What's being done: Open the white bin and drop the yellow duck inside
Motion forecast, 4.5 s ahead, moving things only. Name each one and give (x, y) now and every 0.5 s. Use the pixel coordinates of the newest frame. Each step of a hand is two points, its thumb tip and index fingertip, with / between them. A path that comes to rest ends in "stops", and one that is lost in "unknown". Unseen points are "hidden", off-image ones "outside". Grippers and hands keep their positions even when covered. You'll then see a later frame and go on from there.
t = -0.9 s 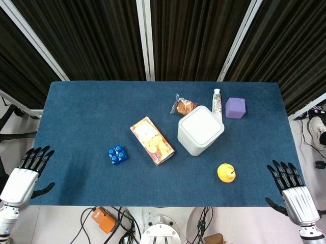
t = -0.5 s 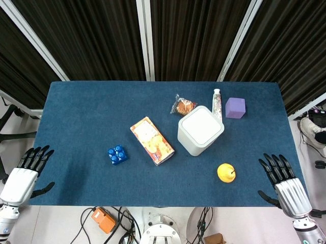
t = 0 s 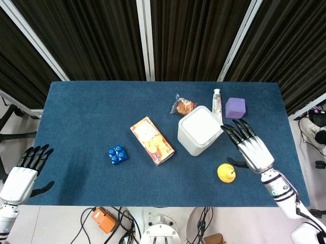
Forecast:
yellow pear-shaped toy: (226, 173) (226, 173) (226, 173) (226, 173) (226, 173) (227, 173) (227, 150) (212, 135) (196, 131) (191, 135)
white bin lid: (201, 126) (201, 126) (201, 124) (195, 114) (194, 111) stops
right robot hand: (228, 159)/(222, 127) (216, 160)/(207, 128) (215, 159)/(207, 128) (234, 180)/(226, 148) (234, 189)/(225, 158) (231, 184)/(224, 162) (229, 161)/(225, 139) (218, 148)/(213, 119) (221, 150)/(217, 117) (237, 163)/(235, 128)

